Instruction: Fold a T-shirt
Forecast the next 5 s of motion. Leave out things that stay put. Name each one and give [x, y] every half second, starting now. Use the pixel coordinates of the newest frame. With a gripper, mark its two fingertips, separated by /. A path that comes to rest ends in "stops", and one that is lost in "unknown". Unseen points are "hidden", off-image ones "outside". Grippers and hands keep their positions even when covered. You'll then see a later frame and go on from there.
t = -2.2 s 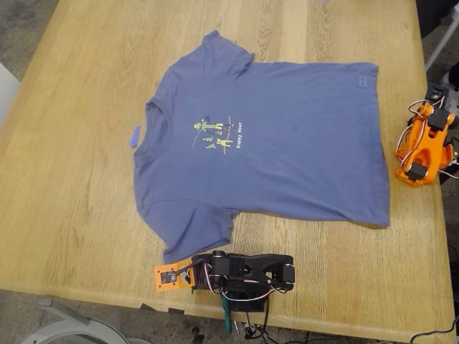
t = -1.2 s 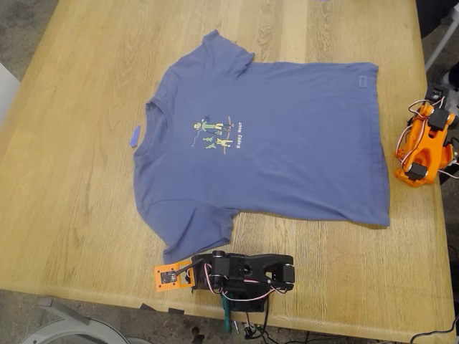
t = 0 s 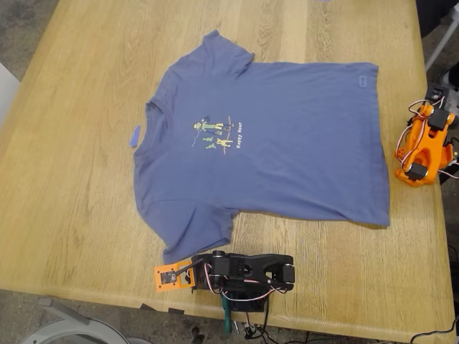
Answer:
left gripper: [188, 277]/[188, 271] [187, 283]/[187, 267] [177, 283]/[183, 251] [175, 259]/[195, 225] [168, 234]/[191, 204] [159, 210]/[182, 184] [151, 191]/[172, 168] [143, 187]/[164, 166] [136, 184]/[155, 164] stops
right gripper: [416, 119]/[422, 120] [403, 119]/[421, 119] [394, 95]/[420, 101] [379, 111]/[397, 96] [348, 129]/[359, 107] [314, 143]/[319, 121] [287, 156]/[287, 133] [285, 159]/[285, 137] [284, 163]/[284, 140] [283, 165]/[283, 143] [282, 167]/[283, 145]

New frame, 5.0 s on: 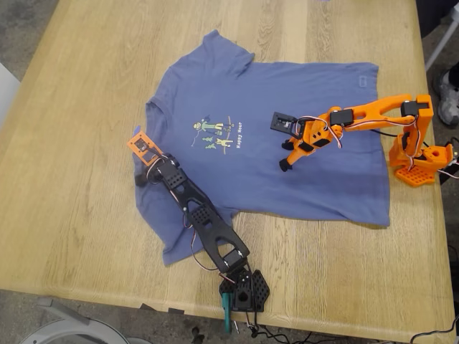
blue T-shirt: [255, 143] [255, 143] [256, 143] [257, 143] [258, 143] [259, 143] [261, 143] [263, 143] [264, 134] [272, 122] [286, 115]
left gripper: [138, 181]/[153, 166] [146, 176]/[151, 169] [150, 172]/[154, 167] [153, 169]/[157, 165] [156, 166]/[160, 162] [164, 158]/[168, 155] [177, 148]/[181, 145] [190, 138]/[194, 135] [214, 125]/[219, 123] [240, 117]/[245, 116] [279, 118]/[284, 118]
right gripper: [282, 167]/[283, 145] [280, 166]/[283, 145] [281, 169]/[285, 149] [282, 172]/[287, 154] [282, 178]/[286, 161] [274, 183]/[278, 165] [276, 180]/[277, 168] [278, 177]/[277, 171] [269, 146]/[268, 141] [278, 116]/[278, 111] [298, 92]/[298, 87]

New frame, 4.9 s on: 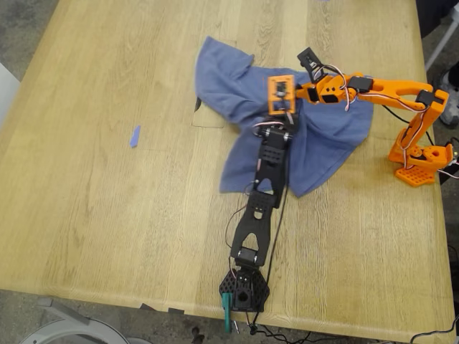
blue T-shirt: [283, 115] [295, 114] [300, 111] [301, 111] [299, 111] [298, 110] [297, 108] [296, 105] [295, 105] [294, 101] [294, 97]
left gripper: [271, 117]/[276, 117] [304, 125]/[309, 127] [321, 137]/[326, 139] [321, 143]/[326, 146] [320, 144]/[324, 147] [317, 142]/[322, 145] [313, 136]/[317, 139] [308, 130]/[313, 133] [305, 130]/[309, 132] [298, 125]/[303, 128] [288, 115]/[293, 117]
right gripper: [292, 94]/[292, 89] [314, 87]/[314, 82] [323, 83]/[324, 78] [330, 81]/[331, 76] [331, 82]/[332, 77] [331, 81]/[333, 76] [333, 79]/[335, 74] [335, 77]/[337, 72] [336, 77]/[338, 72] [336, 77]/[338, 72] [337, 69]/[340, 64]

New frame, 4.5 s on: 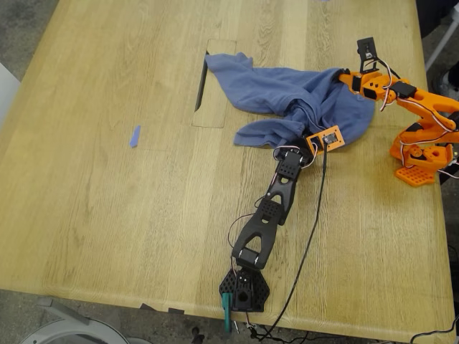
blue T-shirt: [294, 101] [294, 97] [293, 92] [296, 89] [300, 86] [304, 83] [317, 89] [334, 93] [344, 89] [336, 97] [336, 110]
left gripper: [298, 125]/[303, 128] [288, 115]/[293, 117] [278, 105]/[283, 107] [275, 88]/[281, 92] [277, 68]/[285, 75] [278, 47]/[289, 57] [303, 57]/[314, 71] [328, 70]/[338, 88] [336, 72]/[346, 93] [328, 83]/[339, 104] [323, 100]/[334, 123]
right gripper: [336, 77]/[338, 72] [337, 69]/[340, 64] [338, 61]/[343, 56] [343, 49]/[349, 43] [352, 35]/[359, 26] [360, 20]/[369, 10] [380, 19]/[389, 8] [398, 15]/[408, 5] [404, 2]/[413, 0] [394, 6]/[402, 0] [399, 19]/[406, 6]

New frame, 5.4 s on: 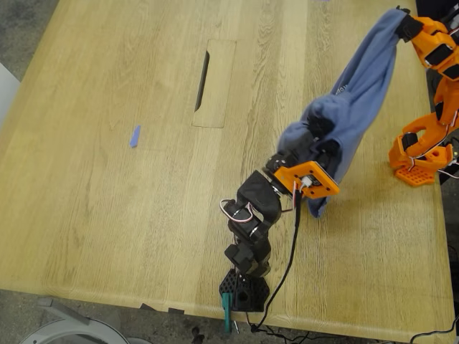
blue T-shirt: [340, 115] [357, 135] [354, 159] [347, 179] [322, 183] [297, 187] [276, 186] [260, 178] [239, 154] [235, 149] [236, 148]
left gripper: [323, 123]/[334, 145] [349, 150]/[354, 175] [353, 169]/[356, 193] [347, 182]/[348, 205] [301, 174]/[305, 189] [254, 167]/[262, 174] [216, 157]/[226, 158] [190, 143]/[199, 143] [172, 124]/[181, 122] [170, 120]/[179, 117] [172, 119]/[181, 116]
right gripper: [399, 28]/[402, 11] [406, 44]/[406, 28] [398, 75]/[394, 61] [382, 100]/[376, 89] [339, 105]/[335, 95] [296, 110]/[295, 101] [265, 110]/[267, 102] [252, 104]/[255, 96] [240, 84]/[244, 76] [241, 78]/[245, 70] [244, 75]/[247, 67]

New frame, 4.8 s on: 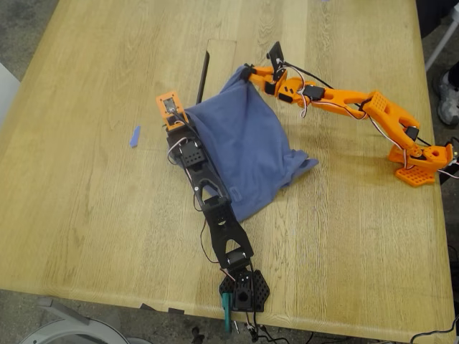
blue T-shirt: [235, 148] [236, 148] [239, 150] [245, 154] [252, 158] [258, 168] [266, 176] [271, 184] [277, 192] stops
left gripper: [171, 119]/[180, 116] [173, 120]/[182, 117] [181, 124]/[191, 121] [196, 131]/[205, 128] [213, 141]/[222, 140] [234, 158]/[243, 158] [261, 178]/[270, 181] [248, 196]/[273, 194] [235, 214]/[275, 208] [246, 195]/[275, 192] [255, 181]/[276, 178]
right gripper: [242, 75]/[246, 67] [245, 76]/[249, 68] [259, 78]/[261, 71] [278, 96]/[278, 89] [296, 106]/[296, 100] [313, 127]/[311, 120] [328, 153]/[326, 146] [332, 163]/[333, 149] [336, 174]/[341, 153] [317, 165]/[318, 151] [301, 158]/[300, 150]

